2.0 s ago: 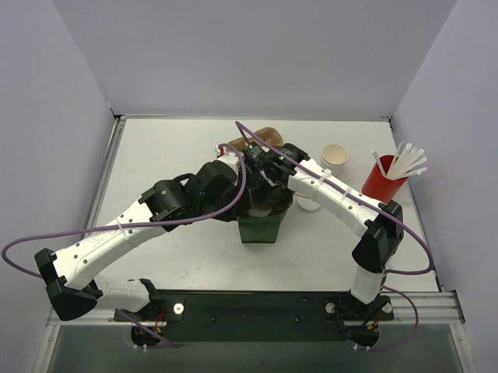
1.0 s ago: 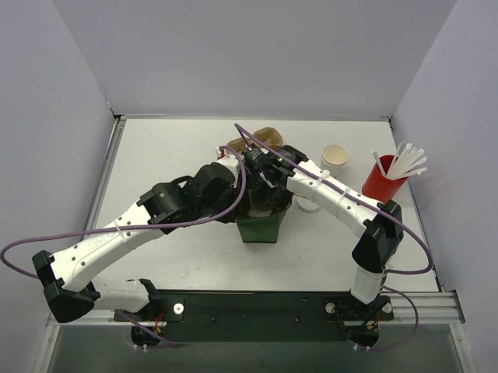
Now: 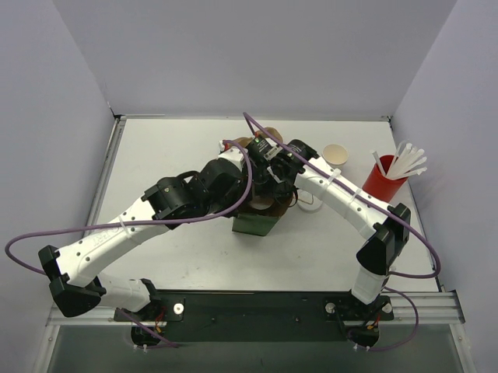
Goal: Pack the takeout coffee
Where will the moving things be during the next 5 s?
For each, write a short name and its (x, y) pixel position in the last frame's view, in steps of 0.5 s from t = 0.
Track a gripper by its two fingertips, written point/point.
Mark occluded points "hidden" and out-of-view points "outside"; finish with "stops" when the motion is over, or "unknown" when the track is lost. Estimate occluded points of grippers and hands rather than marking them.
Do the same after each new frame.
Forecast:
green paper bag: (261, 194) (260, 194) (256, 190) (252, 184) (247, 174) (236, 170) (223, 164) (208, 157) (215, 158) (206, 163) (209, 165)
white lidded coffee cup: (261, 200) (260, 199) (256, 194) (254, 178) (253, 161) (263, 161) (286, 186) (286, 223) (285, 239) (287, 244) (286, 248)
brown pulp cup carrier: (260, 200) (259, 200) (256, 197) (253, 192) (247, 185) (238, 179) (223, 172) (204, 166) (213, 168) (200, 173) (207, 173)
robot's left gripper: (238, 204)/(238, 204) (236, 204)/(236, 204) (230, 201)/(230, 201) (228, 197)/(228, 197) (220, 190)/(220, 190) (202, 179)/(202, 179) (192, 172)/(192, 172) (188, 170)/(188, 170) (190, 172)/(190, 172) (187, 177)/(187, 177) (187, 177)/(187, 177)
robot's right gripper: (249, 200)/(273, 198) (250, 199)/(274, 197) (245, 197)/(269, 194) (242, 181)/(267, 180) (249, 176)/(274, 175) (261, 176)/(286, 176) (285, 203)/(309, 206) (278, 229)/(302, 232) (276, 241)/(300, 242) (277, 245)/(301, 245) (276, 247)/(299, 247)

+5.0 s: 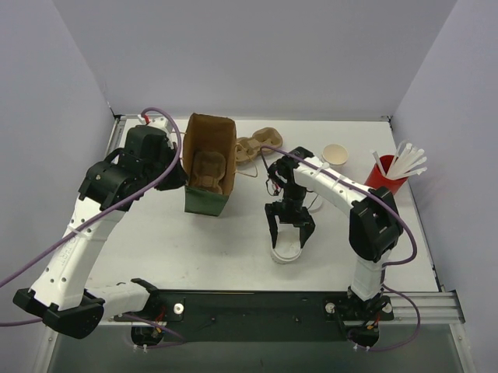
green paper bag: (209, 165) (205, 162) (204, 162) (205, 163) (206, 167) (208, 184) (208, 182) (207, 181) (207, 181) (208, 180) (215, 174)
white lidded coffee cup: (286, 248) (285, 246) (283, 247) (282, 247) (282, 247) (282, 247) (282, 247) (282, 247) (282, 247) (282, 246) (283, 217)
brown pulp cup carrier: (208, 173) (201, 172) (200, 172) (202, 172) (203, 178) (204, 194) (205, 193) (205, 193) (205, 193) (206, 192) (212, 184)
robot's left gripper: (187, 177)/(187, 177) (185, 176)/(185, 176) (184, 176)/(184, 176) (183, 176)/(183, 176) (188, 179)/(188, 179) (189, 191)/(189, 191) (189, 191)/(189, 191) (190, 191)/(190, 191) (190, 191)/(190, 191) (190, 190)/(190, 190) (189, 183)/(189, 183)
robot's right gripper: (276, 247)/(299, 247) (274, 245)/(299, 245) (272, 244)/(299, 244) (271, 238)/(299, 238) (271, 242)/(299, 236) (271, 238)/(299, 231) (268, 242)/(296, 233) (268, 246)/(295, 236) (271, 247)/(295, 238) (272, 245)/(295, 238) (277, 220)/(302, 215)

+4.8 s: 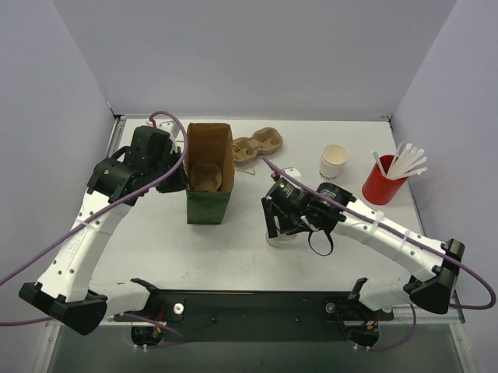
green paper bag: (209, 173) (229, 175) (245, 174) (258, 180) (267, 188) (268, 189) (268, 190) (269, 191) (270, 193) stops
white lidded coffee cup: (281, 232) (287, 187) (272, 165) (263, 167) (267, 181) (268, 190) (269, 194) (270, 197) hidden hidden hidden
brown pulp cup carrier: (205, 183) (225, 184) (242, 183) (256, 188) hidden hidden hidden hidden hidden hidden hidden
robot's left gripper: (189, 183)/(189, 183) (201, 181)/(201, 181) (223, 182)/(223, 182) (239, 183)/(239, 183) (253, 199)/(253, 199) stops
robot's right gripper: (272, 230)/(296, 224) (288, 188)/(314, 188) (275, 156)/(301, 157) (255, 163)/(280, 163) (258, 178)/(283, 178) (257, 192)/(281, 190) (258, 196)/(282, 193) (261, 206)/(284, 201) (259, 209)/(282, 205) stops

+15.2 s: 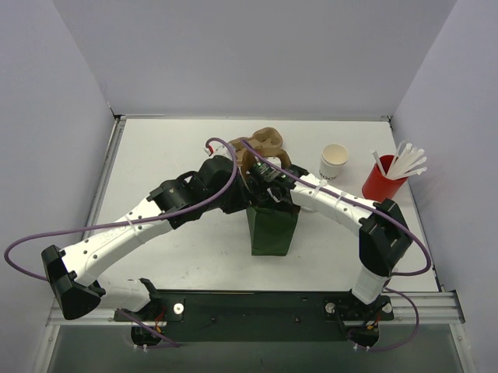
robot's right gripper: (256, 212)/(278, 210) (257, 213)/(278, 211) (257, 215)/(278, 213) (256, 214)/(278, 212) (256, 214)/(277, 212) (256, 214)/(278, 212) (256, 215)/(278, 213) (254, 219)/(279, 216) (255, 221)/(281, 218) stops

